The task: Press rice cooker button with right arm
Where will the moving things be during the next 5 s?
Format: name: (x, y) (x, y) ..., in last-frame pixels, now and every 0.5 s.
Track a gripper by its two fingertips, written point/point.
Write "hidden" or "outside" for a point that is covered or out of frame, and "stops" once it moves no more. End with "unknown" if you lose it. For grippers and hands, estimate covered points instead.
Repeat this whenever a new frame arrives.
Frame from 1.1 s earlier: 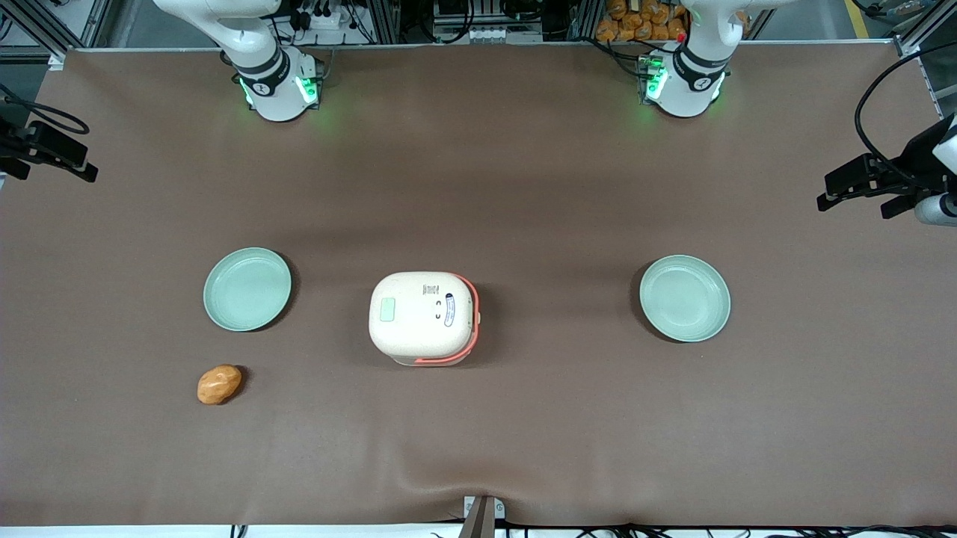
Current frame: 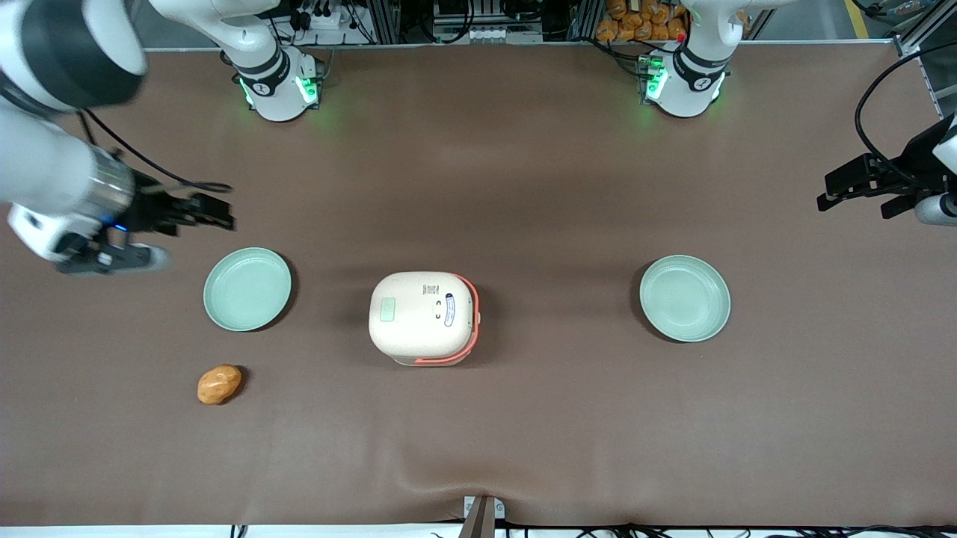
gripper: (179, 230)/(232, 224) (275, 273)/(316, 268) (354, 286)/(360, 286) (380, 305)/(381, 305) (389, 303)/(389, 302) (388, 305)/(389, 305) (389, 306)/(389, 305) (388, 305)/(388, 305) (362, 289)/(372, 287) (246, 271)/(292, 268) (122, 234)/(177, 232)

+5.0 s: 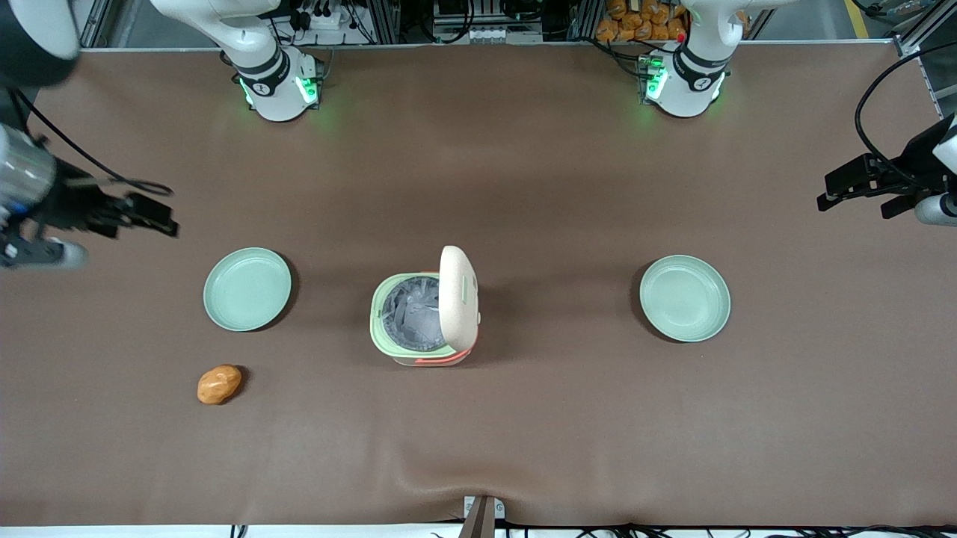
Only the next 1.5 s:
gripper: (122, 234)/(177, 232) (53, 177)/(115, 176) (32, 165)/(92, 167) (29, 165)/(90, 167)

